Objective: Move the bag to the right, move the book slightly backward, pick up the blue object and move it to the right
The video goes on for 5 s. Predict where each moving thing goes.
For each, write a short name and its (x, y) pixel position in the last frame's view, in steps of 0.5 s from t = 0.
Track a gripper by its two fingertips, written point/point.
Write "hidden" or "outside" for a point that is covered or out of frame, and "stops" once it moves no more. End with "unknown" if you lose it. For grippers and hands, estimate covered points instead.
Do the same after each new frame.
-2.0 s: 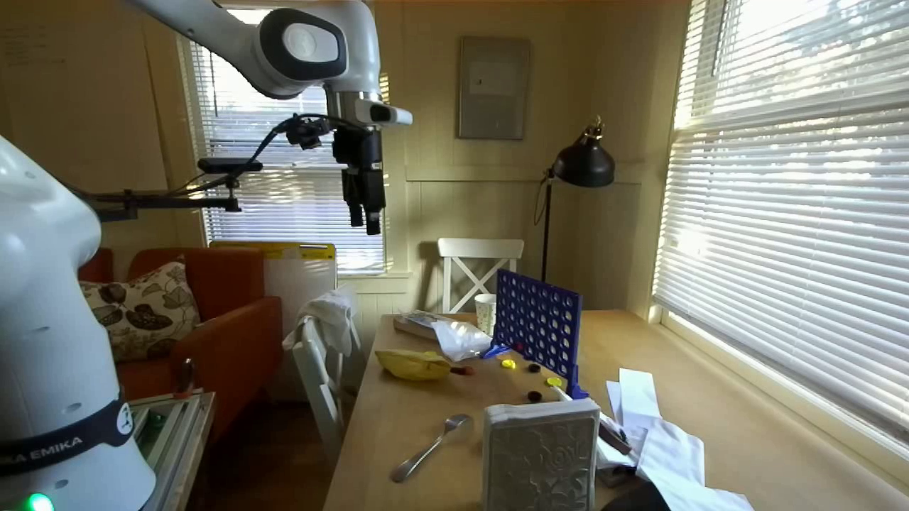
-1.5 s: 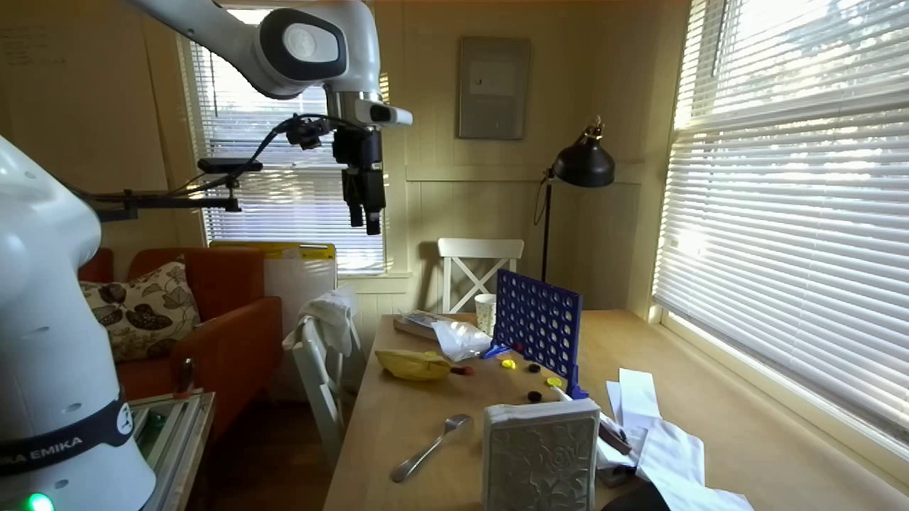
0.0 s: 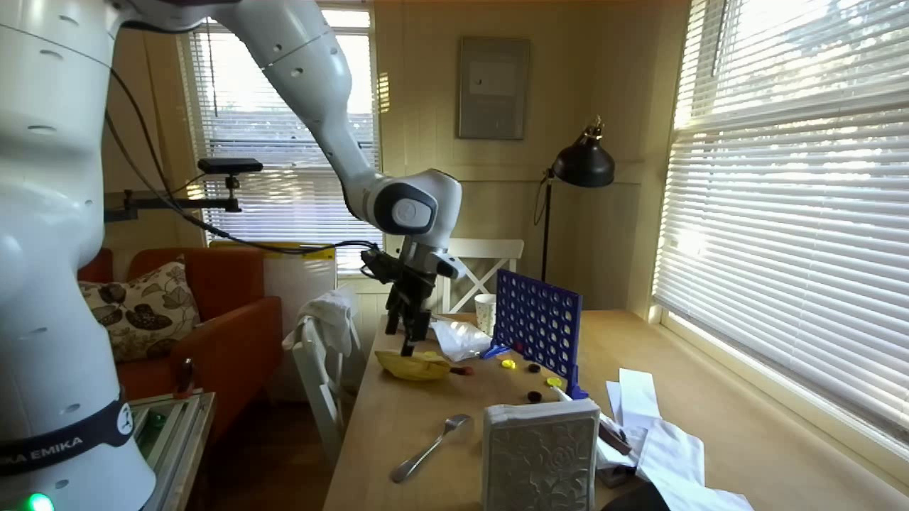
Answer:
yellow banana-shaped pouch: (416, 366) (416, 366) (416, 366) (416, 366) (415, 362) (416, 359) (393, 364) (367, 369) (405, 346) (423, 342) (512, 337)
gripper: (407, 354)/(392, 334) (413, 355)/(401, 334) (412, 361)/(413, 337) (415, 377)/(420, 361) (418, 363)/(419, 359) (421, 356)/(420, 354) (392, 370)/(391, 368) (356, 373)/(355, 371) (407, 347)/(406, 345) (420, 339)/(419, 337) (512, 338)/(509, 336)

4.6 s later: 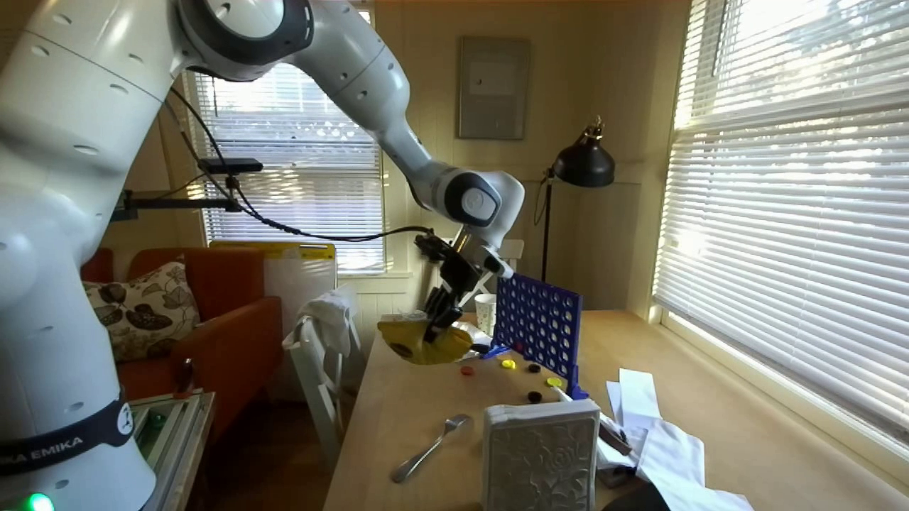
yellow banana-shaped pouch: (426, 342) (531, 335) (592, 319) (629, 325) (637, 356) (642, 394) (652, 426) (655, 434) stops
gripper: (428, 341)/(427, 339) (537, 332)/(534, 330) (587, 319)/(585, 316) (630, 325)/(628, 322) (634, 353)/(633, 350) (646, 386)/(647, 383) (654, 361)/(656, 346) (649, 302)/(638, 283) (606, 302)/(595, 285) (575, 333)/(564, 309) (571, 340)/(557, 317)

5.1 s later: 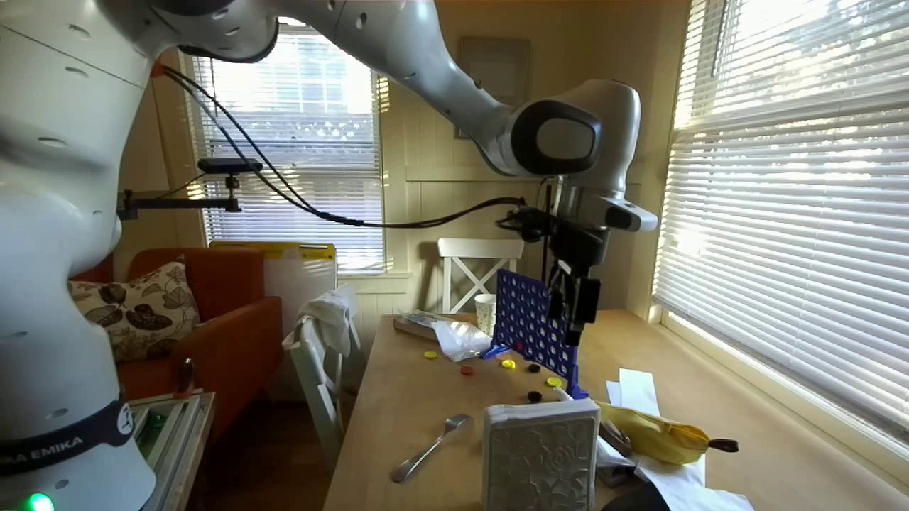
white embossed book: (540, 463) (540, 463) (540, 463) (540, 463) (540, 463) (540, 463) (539, 463) (539, 463) (527, 454) (484, 419) (440, 385)
gripper: (571, 345)/(555, 322) (577, 424)/(539, 382) (565, 450)/(525, 401) (558, 412)/(525, 377) (547, 404)/(526, 373) (553, 415)/(536, 381) (544, 430)/(528, 394) (553, 460)/(539, 427) (561, 451)/(555, 439) (541, 427)/(536, 419) (475, 371)/(468, 364)

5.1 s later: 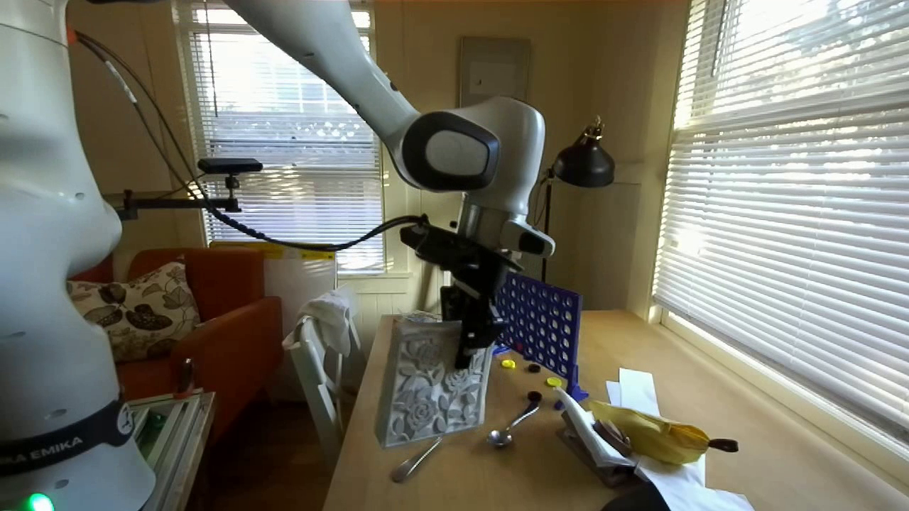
white embossed book: (435, 380) (391, 382) (356, 397) (288, 425) (344, 414) (400, 403) (416, 404) (398, 416) (379, 428) (365, 434) (362, 433)
gripper: (464, 369)/(456, 362) (430, 369)/(421, 361) (397, 373)/(387, 366) (317, 398)/(303, 394) (376, 380)/(360, 381) (430, 356)/(418, 359) (425, 372)/(412, 373) (413, 376)/(400, 377) (393, 392)/(381, 392) (380, 404)/(368, 402) (385, 401)/(356, 398)

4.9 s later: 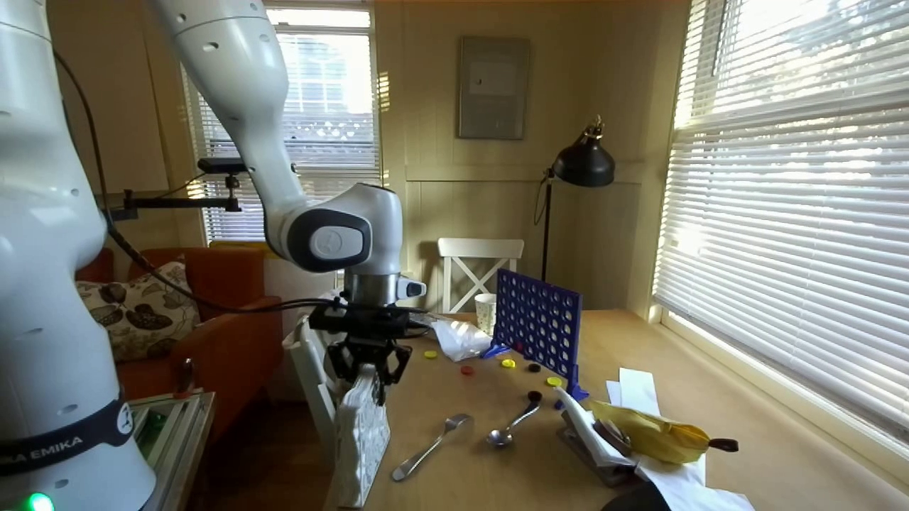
gripper: (382, 403)/(359, 401) (400, 383)/(354, 381) (420, 317)/(374, 326) (449, 288)/(408, 304) (459, 284)/(420, 299) (526, 247)/(489, 261) (538, 229)/(502, 245) (535, 242)/(499, 253) (518, 249)/(482, 252) (533, 257)/(497, 256) (529, 267)/(502, 272)

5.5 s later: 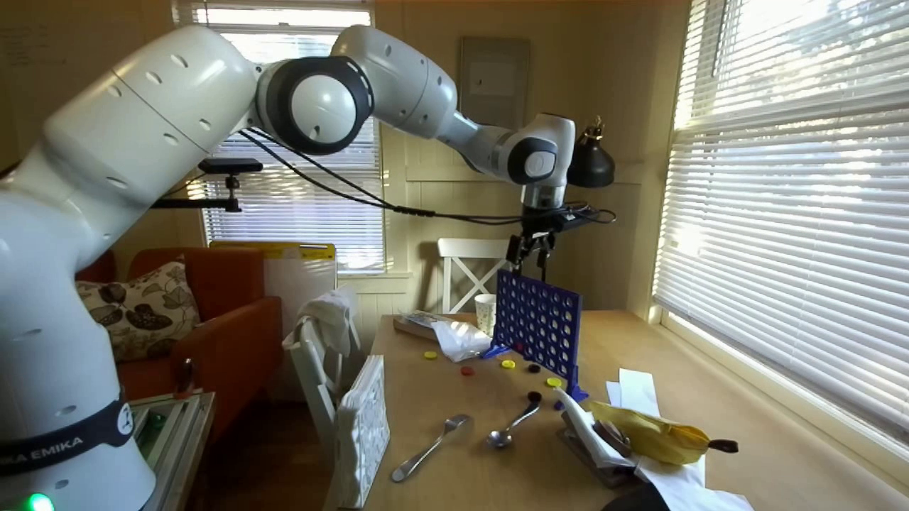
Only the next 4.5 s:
blue Connect Four grid: (537, 326) (537, 326) (537, 323) (528, 309) (507, 290) (501, 285) (504, 286) (511, 286) (521, 285) (530, 282)
gripper: (542, 269)/(519, 278) (549, 285)/(529, 293) (544, 293)/(537, 296) (531, 272)/(527, 273) (507, 248)/(504, 248) (507, 251)/(504, 250) (508, 251)/(506, 251) (515, 250)/(513, 251) (524, 250)/(522, 251) (532, 250)/(532, 251)

